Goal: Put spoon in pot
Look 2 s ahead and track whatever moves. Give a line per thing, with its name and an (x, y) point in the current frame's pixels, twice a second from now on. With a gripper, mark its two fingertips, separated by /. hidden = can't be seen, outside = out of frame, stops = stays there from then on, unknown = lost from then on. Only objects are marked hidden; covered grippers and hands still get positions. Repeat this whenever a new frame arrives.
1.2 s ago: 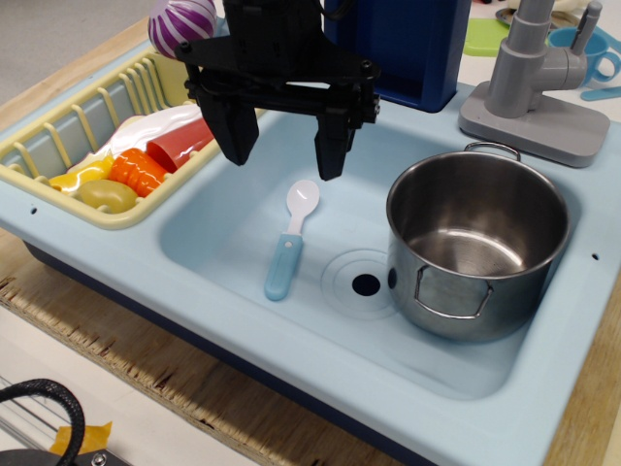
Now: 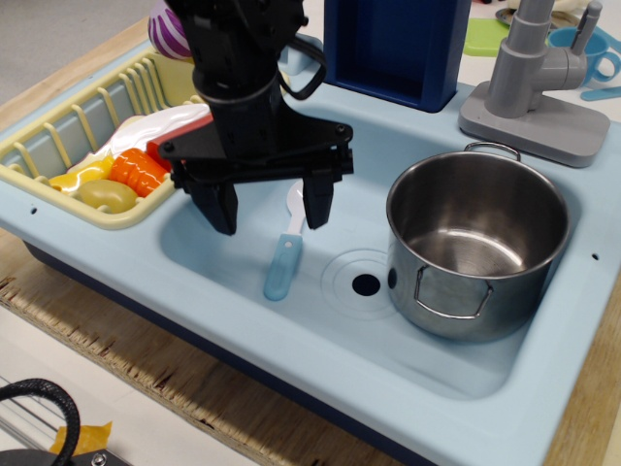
black robot gripper: (227, 233)/(316, 228) (236, 259)/(323, 252) (255, 262)/(326, 254) (273, 258)/(325, 252) (272, 254)/(313, 251)

